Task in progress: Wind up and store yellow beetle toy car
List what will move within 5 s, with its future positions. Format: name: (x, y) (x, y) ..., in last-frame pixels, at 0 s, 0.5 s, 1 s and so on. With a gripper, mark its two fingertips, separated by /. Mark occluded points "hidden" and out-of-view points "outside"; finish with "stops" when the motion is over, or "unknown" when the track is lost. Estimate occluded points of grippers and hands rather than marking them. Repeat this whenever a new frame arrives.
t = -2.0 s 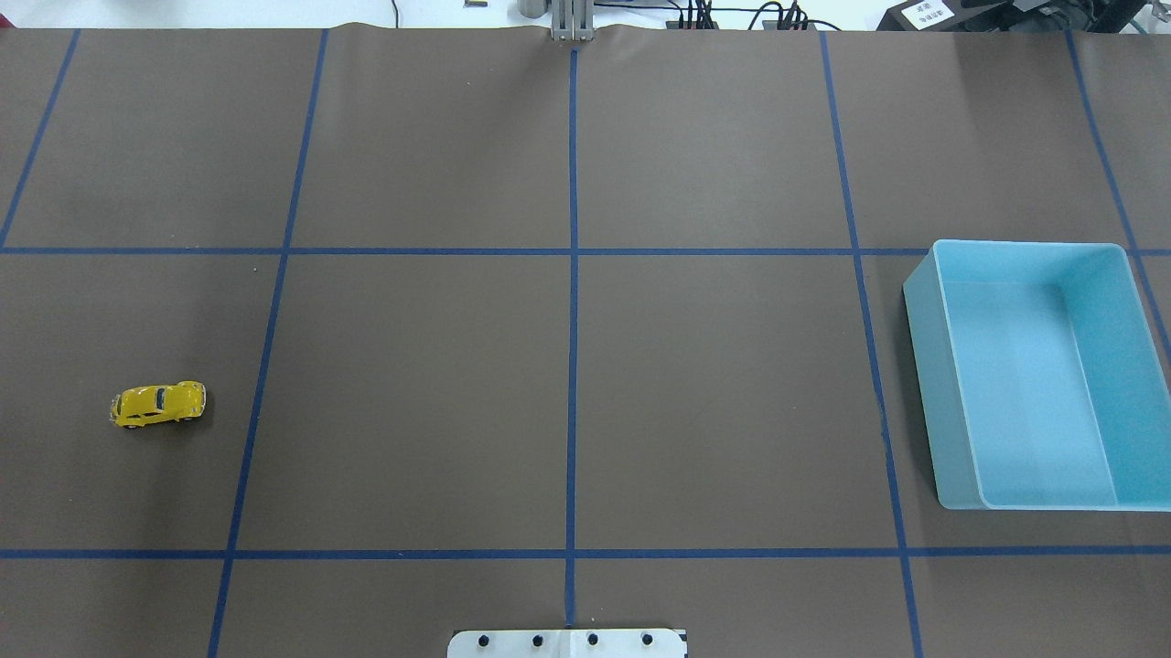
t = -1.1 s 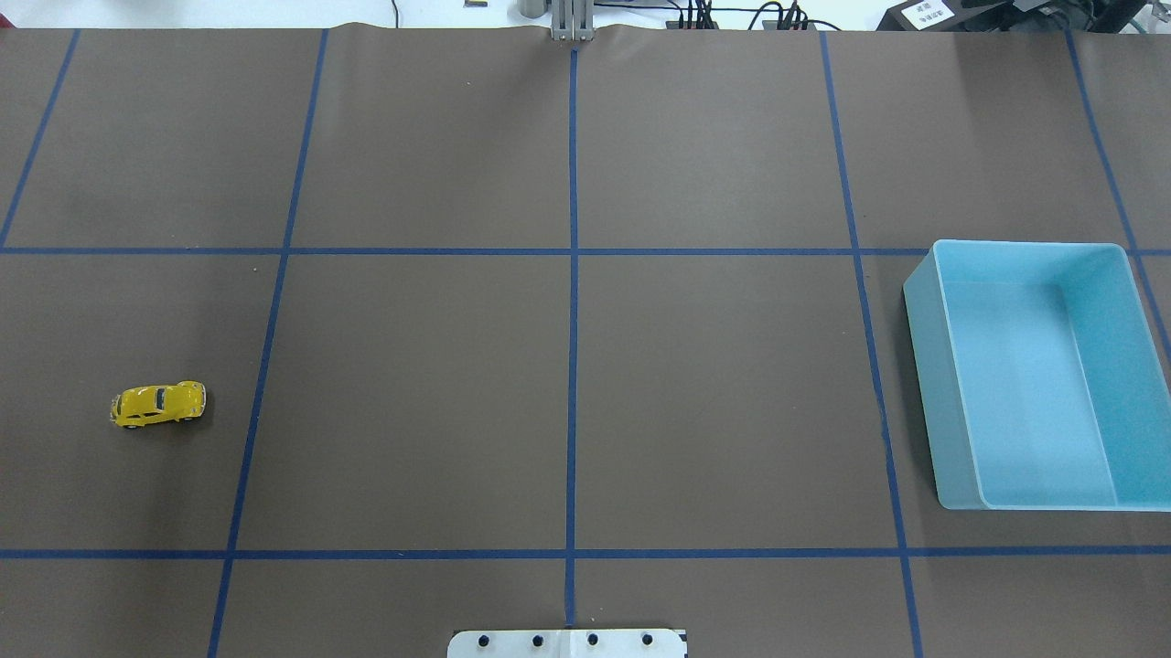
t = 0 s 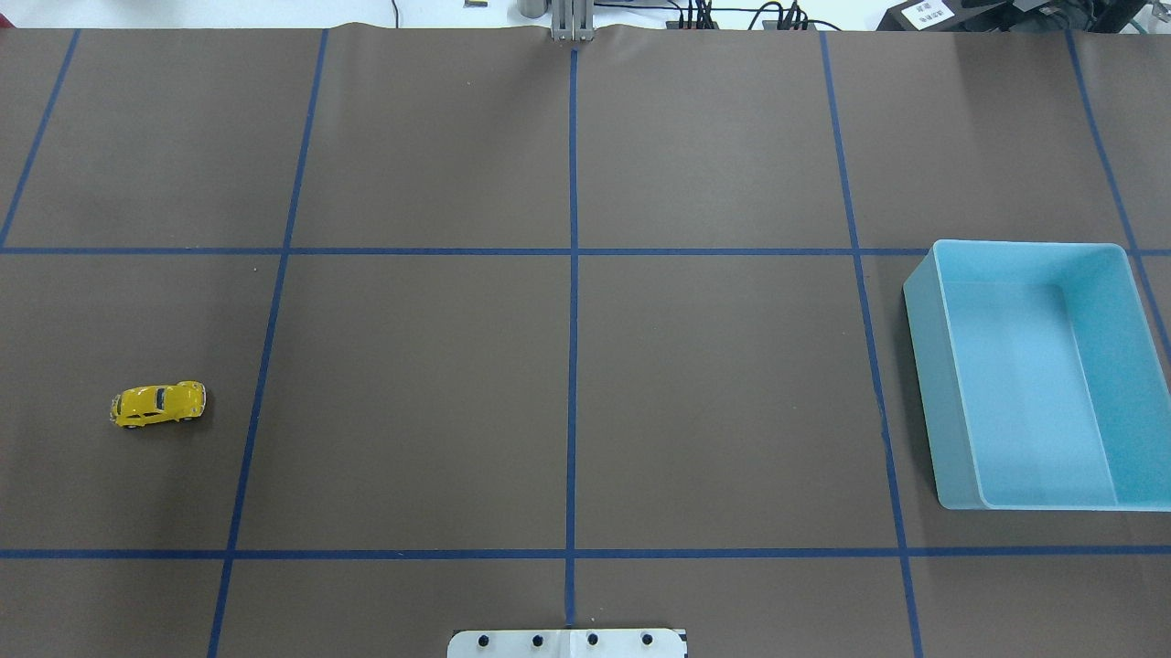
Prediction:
robot's left gripper: outside outside outside (27, 324)/(33, 398) (117, 356)/(105, 427) (139, 356)/(127, 424) (147, 352)/(137, 417) (154, 349)/(143, 414) (170, 361)/(158, 425) (179, 374)/(165, 438) (167, 351)/(163, 417)

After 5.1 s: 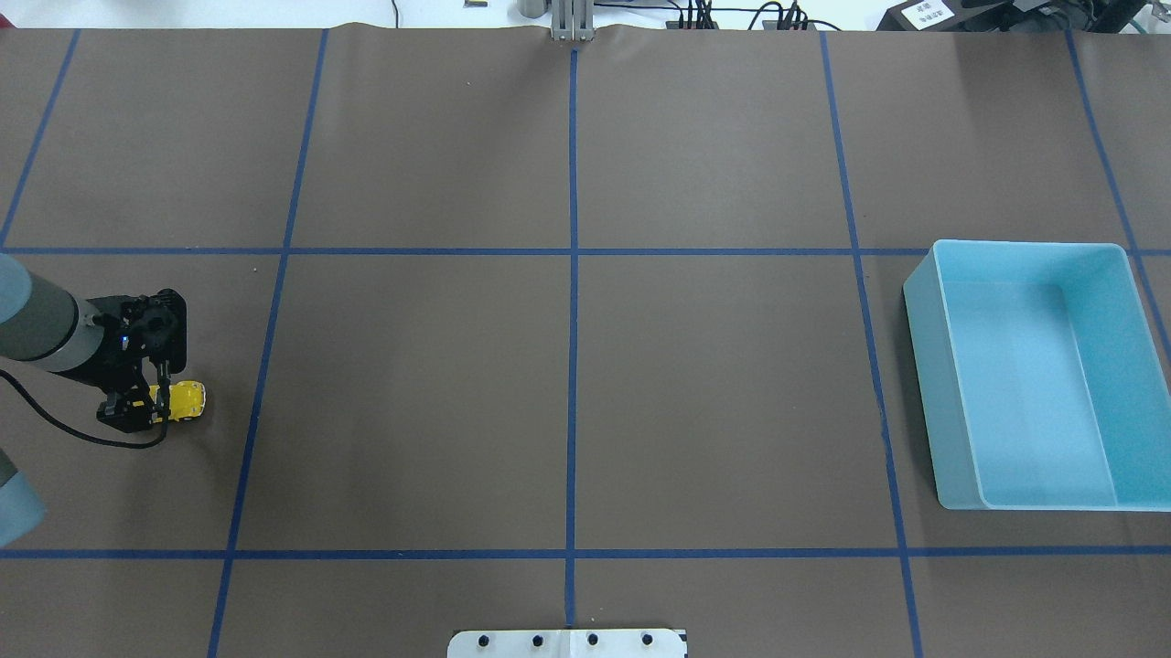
yellow beetle toy car: (159, 404) (159, 404) (159, 404) (159, 404) (161, 407) (162, 416) (165, 425) (172, 424) (178, 417) stops
robot's left gripper: (164, 348)/(162, 414) (170, 356)/(169, 422) (182, 375)/(177, 440) (174, 381)/(169, 446) (175, 390)/(171, 443) (181, 403)/(177, 439) (182, 418)/(176, 455) (194, 412)/(188, 449) (204, 405)/(197, 441) stops

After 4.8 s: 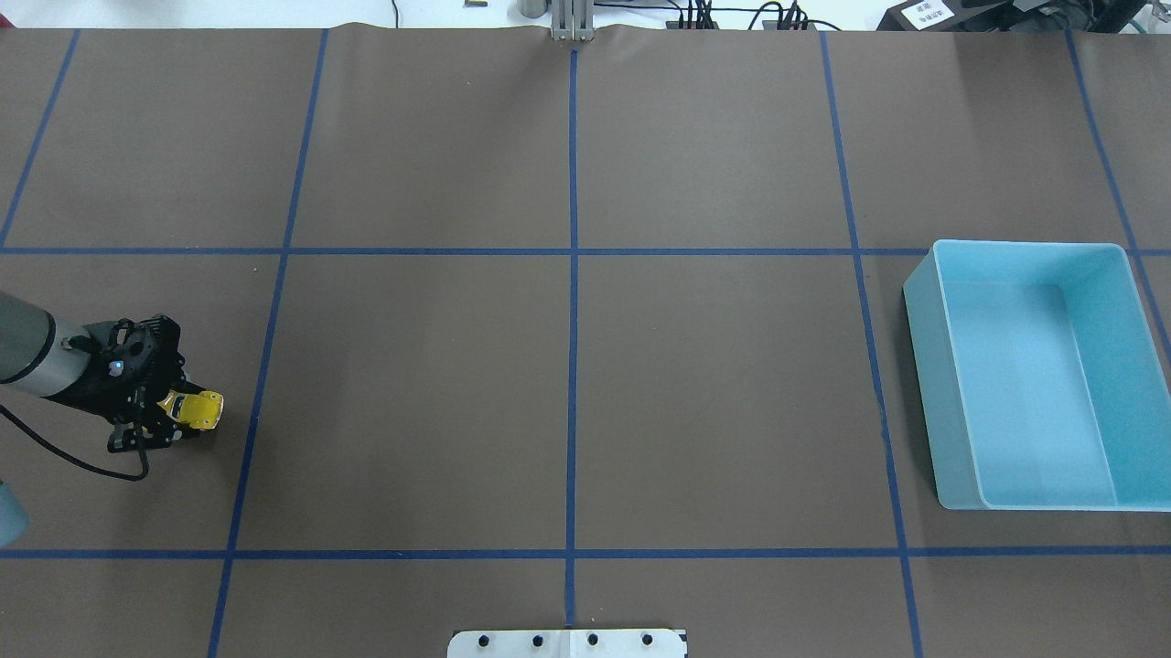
yellow beetle toy car: (179, 409) (174, 411) (164, 407) (144, 405) (113, 400) (96, 400) (49, 397) (23, 397) (89, 407) (236, 421) (501, 440)
robot's left gripper: (201, 399)/(194, 435) (197, 401)/(191, 437) (185, 398)/(179, 434) (166, 397)/(159, 432) (135, 394)/(126, 429) (109, 394)/(98, 429) (70, 392)/(58, 427) (39, 390)/(26, 425) (9, 381)/outside outside outside

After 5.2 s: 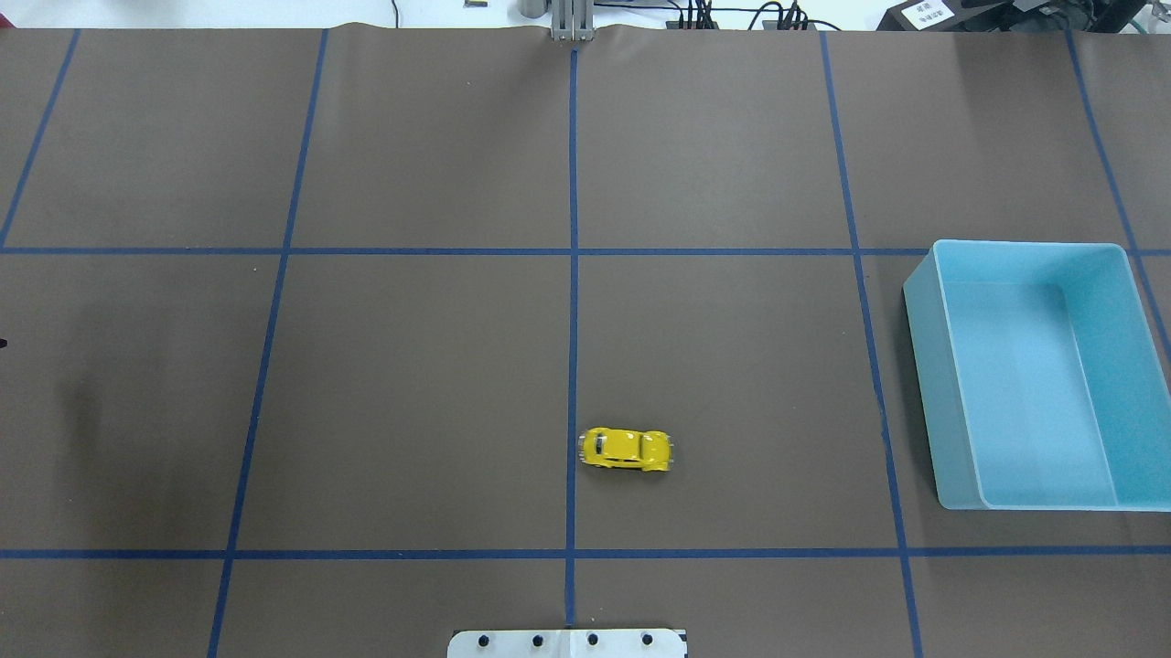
yellow beetle toy car: (626, 450) (782, 462) (831, 464) stops
robot's left gripper: outside (5, 327)/(14, 380) outside/(3, 338) outside outside outside outside stops
robot's right gripper: outside outside outside outside (1091, 302)/(1152, 285) (1024, 320)/(1079, 293) (942, 370)/(990, 325) (878, 432)/(917, 375) (839, 486)/(863, 417) (817, 498)/(830, 427) (814, 493)/(824, 422)

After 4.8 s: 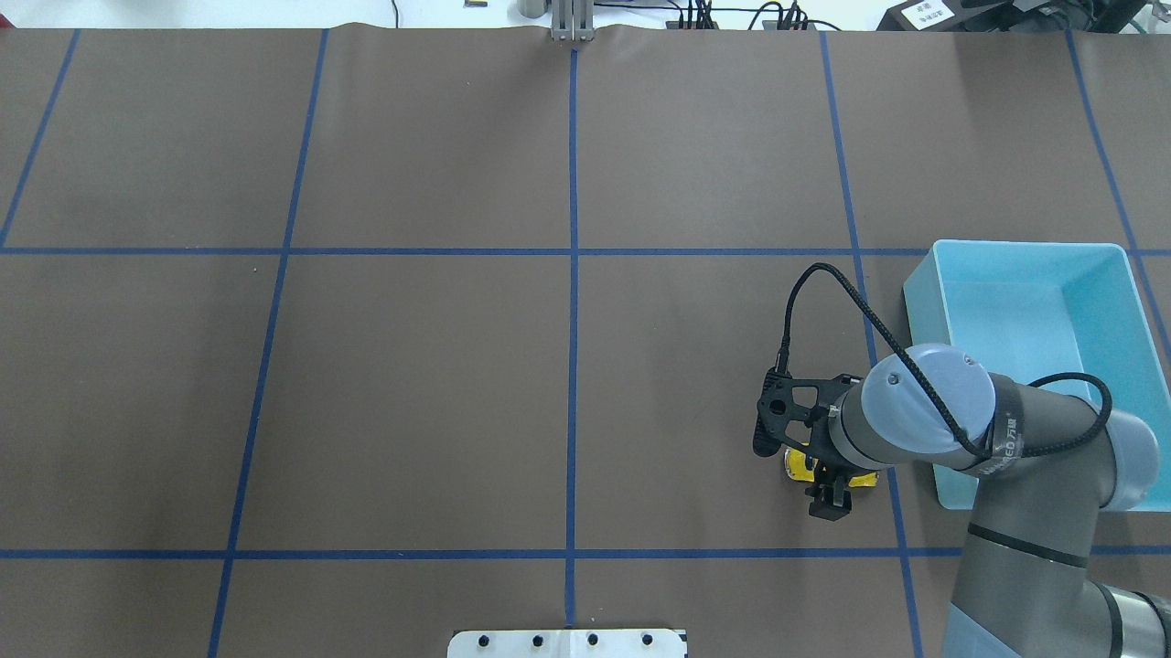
yellow beetle toy car: (831, 464) (831, 464) (831, 464) (832, 464) (864, 441) (938, 422) (997, 411) stops
robot's right gripper: (814, 493)/(824, 422) (814, 508)/(822, 437) (817, 507)/(822, 440) (823, 481)/(826, 447) (852, 455)/(858, 419) (923, 434)/(927, 396) (1000, 421)/(1002, 386) (1014, 380)/(1014, 375) (1037, 364)/(1037, 359) (1121, 365)/(1139, 307) outside

